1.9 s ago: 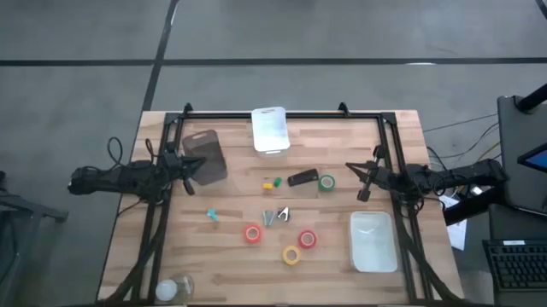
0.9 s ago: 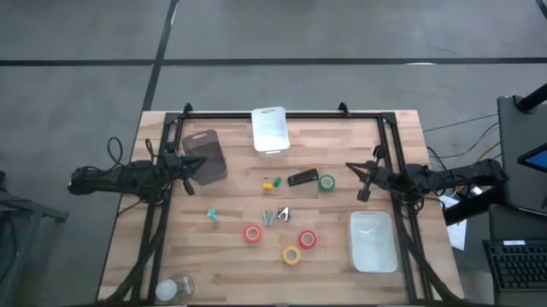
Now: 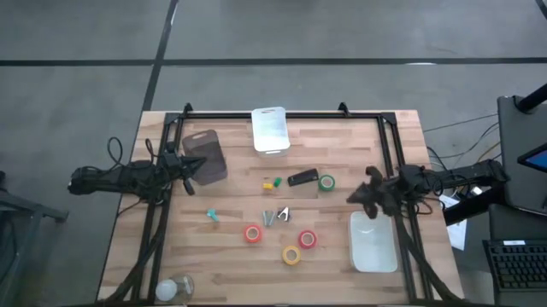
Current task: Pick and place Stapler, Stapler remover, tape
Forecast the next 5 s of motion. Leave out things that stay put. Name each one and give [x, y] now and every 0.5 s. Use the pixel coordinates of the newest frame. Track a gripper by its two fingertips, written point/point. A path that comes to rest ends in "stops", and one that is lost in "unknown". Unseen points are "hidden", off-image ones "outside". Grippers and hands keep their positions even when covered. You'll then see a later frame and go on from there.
green tape roll: [327, 182] [327, 182] [327, 182] [327, 182] [327, 182] [327, 182] [325, 179] [317, 168] [288, 135] [273, 121] [275, 123]
right gripper: [347, 202]/[346, 200] [344, 190]/[343, 188] [340, 178]/[340, 176] [337, 173]/[334, 167] [333, 180]/[325, 169] [331, 186]/[320, 175] [329, 183]/[320, 174] [321, 172]/[314, 166] [293, 139]/[286, 132] [277, 124]/[270, 117] [279, 125]/[272, 119]

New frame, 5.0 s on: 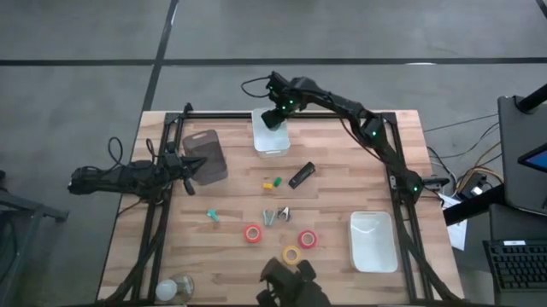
pinkish-red tape roll: [308, 239] [308, 239] [308, 239] [308, 239] [308, 239] hidden hidden hidden hidden hidden [270, 166]
right gripper: [279, 125]/[272, 119] [283, 125]/[269, 117] [294, 146]/[280, 140] [306, 166]/[291, 163] [317, 187]/[302, 187] [317, 211]/[301, 208] [316, 236]/[301, 230] [314, 240]/[301, 235] [311, 240]/[300, 235] [293, 208]/[283, 202] [276, 169]/[267, 162]

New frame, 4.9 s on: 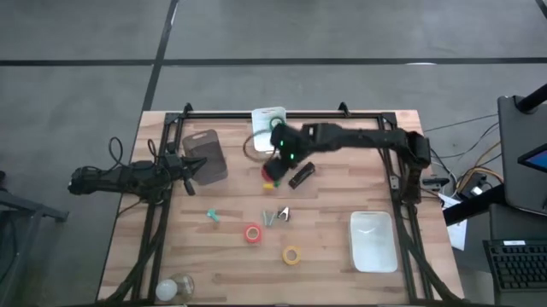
pinkish-red tape roll: [270, 172] [272, 141] [274, 132] [274, 136] [274, 140] [274, 143] [275, 145] hidden [275, 145] stops
right gripper: [276, 175]/[267, 168] [276, 145]/[269, 136] [278, 136]/[272, 128] [278, 139]/[271, 131] [278, 142]/[271, 134] [280, 143]/[270, 136] [281, 145]/[268, 136] [281, 160]/[268, 152] [291, 213]/[277, 211] [300, 248]/[285, 246] [300, 255]/[286, 252]

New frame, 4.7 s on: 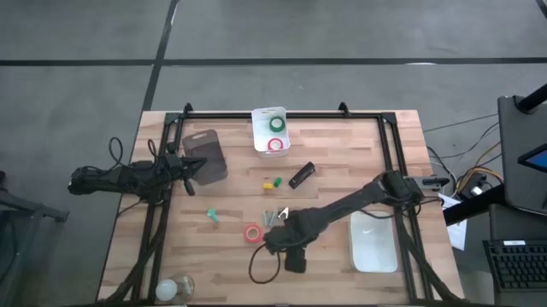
right gripper: [301, 255]/[285, 252] [299, 255]/[286, 252] [297, 256]/[286, 252] [295, 252]/[285, 249] [284, 240]/[273, 237] [273, 179]/[264, 173] [275, 134]/[266, 128] [280, 123]/[272, 117] [281, 122]/[272, 116] [282, 120]/[270, 113] [281, 119]/[269, 111]

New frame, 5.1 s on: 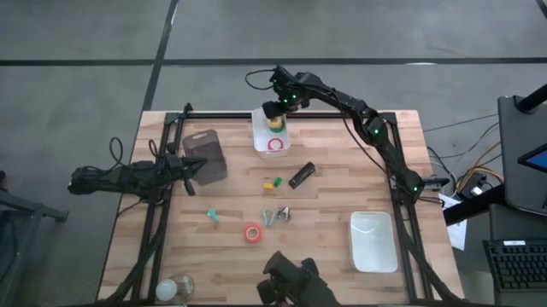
orange-red tape roll: [252, 233] [252, 233] [252, 233] [252, 233] [252, 233] [254, 233] [252, 233] [246, 218] [257, 181] [268, 144] [274, 142]
right gripper: [281, 119]/[269, 111] [272, 149]/[259, 142] [263, 179]/[250, 174] [265, 206]/[251, 203] [267, 229]/[252, 228] [267, 235]/[253, 233] [260, 235]/[251, 232] [253, 220]/[244, 217] [262, 183]/[254, 179] [272, 146]/[264, 141] [276, 145]/[269, 139]

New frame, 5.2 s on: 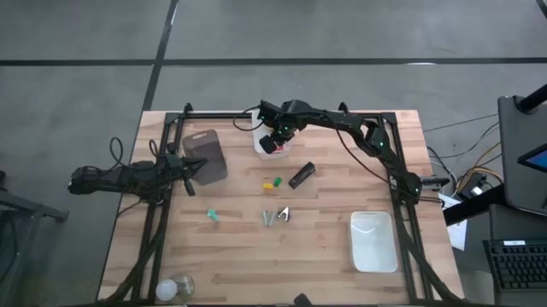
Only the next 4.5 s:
black stapler: [302, 175] [302, 175] [302, 175] [302, 175] [302, 175] [302, 175] [301, 178] [299, 187] [303, 199] [330, 218]
right gripper: [278, 148]/[270, 142] [280, 148]/[268, 139] [292, 159]/[278, 151] [303, 170]/[287, 163] [310, 177]/[294, 171] [309, 179]/[297, 172] [305, 182]/[298, 174] [300, 192]/[299, 182] [301, 204]/[305, 194] [326, 223]/[333, 214]

